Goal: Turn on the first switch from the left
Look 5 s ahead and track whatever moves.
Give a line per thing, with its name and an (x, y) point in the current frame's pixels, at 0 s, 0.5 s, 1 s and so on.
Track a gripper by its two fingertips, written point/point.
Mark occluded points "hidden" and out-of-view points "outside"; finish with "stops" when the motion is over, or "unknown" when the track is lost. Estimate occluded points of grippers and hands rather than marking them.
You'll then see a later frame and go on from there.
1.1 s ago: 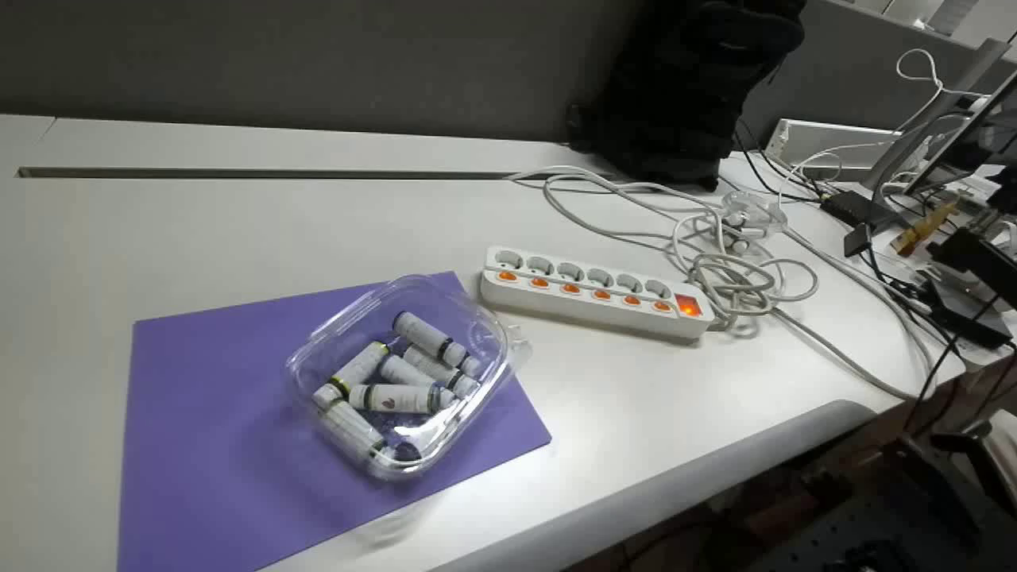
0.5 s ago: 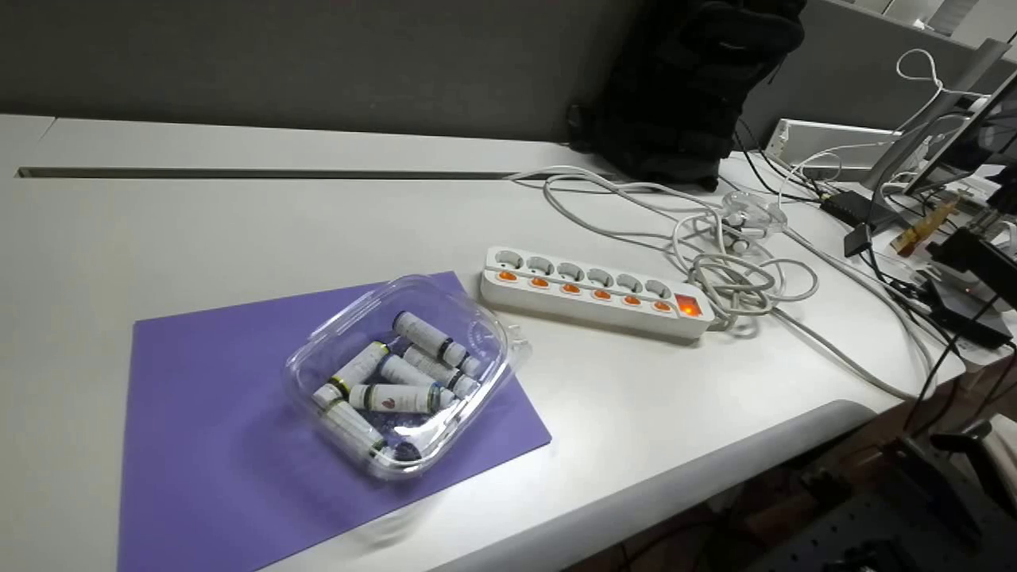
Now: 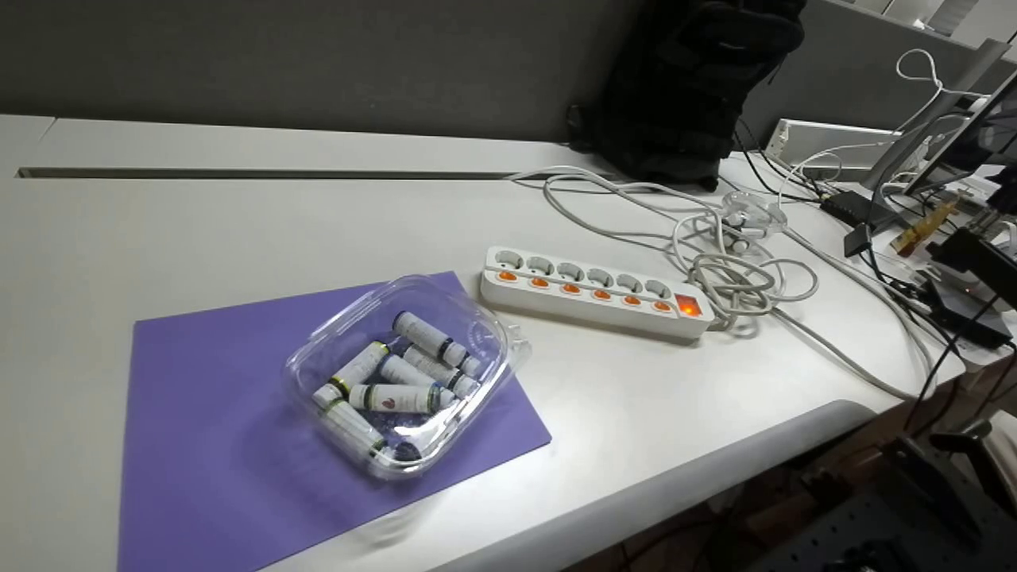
black robot gripper: outside (597, 37)/(661, 56) (515, 122)/(574, 140) (524, 195)/(535, 198) (521, 213)/(529, 215) (518, 227)/(526, 229) (512, 251)/(519, 254) (505, 271)/(512, 274) (507, 281)/(513, 284) stops

